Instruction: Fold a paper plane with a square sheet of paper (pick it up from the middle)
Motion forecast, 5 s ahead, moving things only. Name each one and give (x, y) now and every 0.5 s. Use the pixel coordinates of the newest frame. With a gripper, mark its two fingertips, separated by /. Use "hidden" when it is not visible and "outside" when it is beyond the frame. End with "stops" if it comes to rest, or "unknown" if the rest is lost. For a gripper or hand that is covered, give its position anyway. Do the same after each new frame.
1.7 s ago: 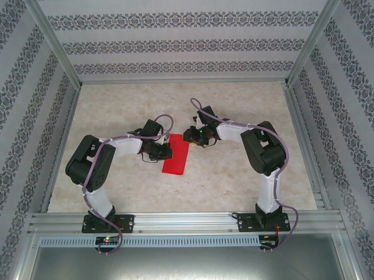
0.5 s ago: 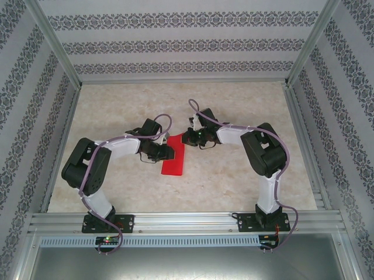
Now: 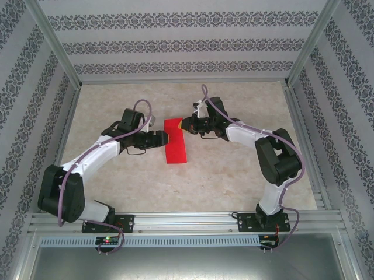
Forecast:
red paper: (175, 141) (173, 132) (172, 124) (173, 123) (173, 122) (173, 124) (170, 134) (171, 142) (175, 143) (179, 143) (181, 143)
robot's left gripper: (156, 144)/(168, 141) (156, 148)/(167, 144) (158, 147)/(167, 143) (161, 145)/(167, 141) (161, 144)/(166, 141) (163, 142)/(164, 142) (161, 148)/(161, 148) (164, 156)/(164, 155) (170, 155)/(170, 155) (172, 155)/(172, 155) (173, 157)/(173, 157)
robot's right gripper: (179, 127)/(180, 127) (180, 116)/(181, 116) (180, 109)/(180, 109) (180, 107)/(180, 108) (182, 108)/(182, 108) (182, 110)/(182, 110) (178, 121)/(178, 122) (179, 130)/(179, 130) (182, 130)/(185, 133) (192, 134)/(199, 136) (187, 135)/(188, 136)

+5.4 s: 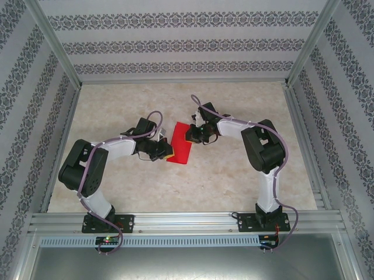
robot's left gripper: (174, 155)/(174, 154) (178, 153)/(178, 153) (183, 150)/(183, 150) (185, 150)/(185, 150) (184, 151)/(184, 150) (185, 148)/(185, 148) stops

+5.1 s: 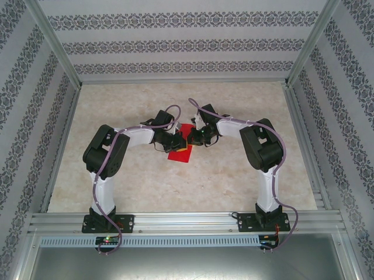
robot's right gripper: (188, 144)/(188, 144) (189, 144)/(189, 144) (191, 141)/(192, 141) (193, 138)/(193, 139) (193, 140)/(193, 140) (193, 140)/(193, 140) (193, 140)/(193, 140) (193, 140)/(193, 140) (193, 139)/(193, 139) (200, 139)/(200, 139) (197, 146)/(197, 146)

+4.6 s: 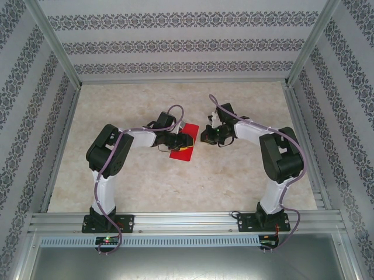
robot's left gripper: (189, 147)/(193, 145) (189, 147)/(191, 146) (189, 147)/(189, 147) (189, 147)/(189, 147) (188, 145)/(189, 145) (186, 142)/(187, 142) (183, 143)/(184, 143) stops
robot's right gripper: (201, 141)/(201, 141) (196, 146)/(196, 146) (193, 147)/(193, 147) (191, 145)/(191, 145) (192, 146)/(192, 146) (192, 146)/(192, 146) (192, 146)/(192, 146) (192, 145)/(192, 145) (184, 151)/(184, 151) (184, 154)/(184, 154) (185, 158)/(185, 158)

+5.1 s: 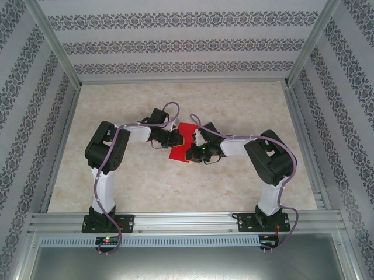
robot's left gripper: (183, 144)/(183, 144) (183, 144)/(183, 144) (182, 144)/(183, 144) (182, 145)/(182, 144) (177, 141)/(178, 141) (172, 137)/(176, 136) (169, 148)/(176, 146) (170, 148)/(178, 145) (168, 151)/(177, 147) (169, 144)/(176, 138) (172, 137)/(177, 131)
robot's right gripper: (186, 159)/(186, 159) (187, 163)/(188, 163) (180, 149)/(180, 149) (185, 156)/(186, 156) (186, 157)/(187, 157) (186, 157)/(186, 157) (189, 142)/(195, 143) (186, 145)/(191, 146) (183, 146)/(183, 146) (178, 136)/(179, 136) (179, 133)/(179, 133)

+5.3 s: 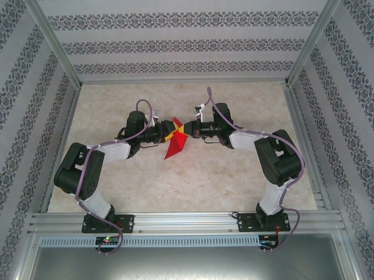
red paper: (176, 138) (177, 137) (178, 137) (178, 136) (179, 135) (179, 133) (179, 132) (185, 137) (205, 138) (201, 142) (190, 146)
robot's left gripper: (175, 132)/(178, 128) (176, 133)/(179, 130) (177, 134)/(179, 132) (178, 134)/(178, 133) (178, 132)/(178, 131) (178, 131)/(178, 131) (177, 133)/(178, 132) (176, 135)/(179, 132) (172, 134)/(179, 128) (163, 148)/(171, 142) (155, 168)/(164, 162)
robot's right gripper: (179, 131)/(179, 131) (181, 131)/(181, 131) (182, 132)/(182, 132) (182, 132)/(184, 134) (189, 135)/(193, 140) (180, 136)/(183, 143) (182, 139)/(183, 141) (187, 141)/(187, 141) (206, 141)/(206, 141) (211, 147)/(211, 146) (187, 155)/(191, 153)

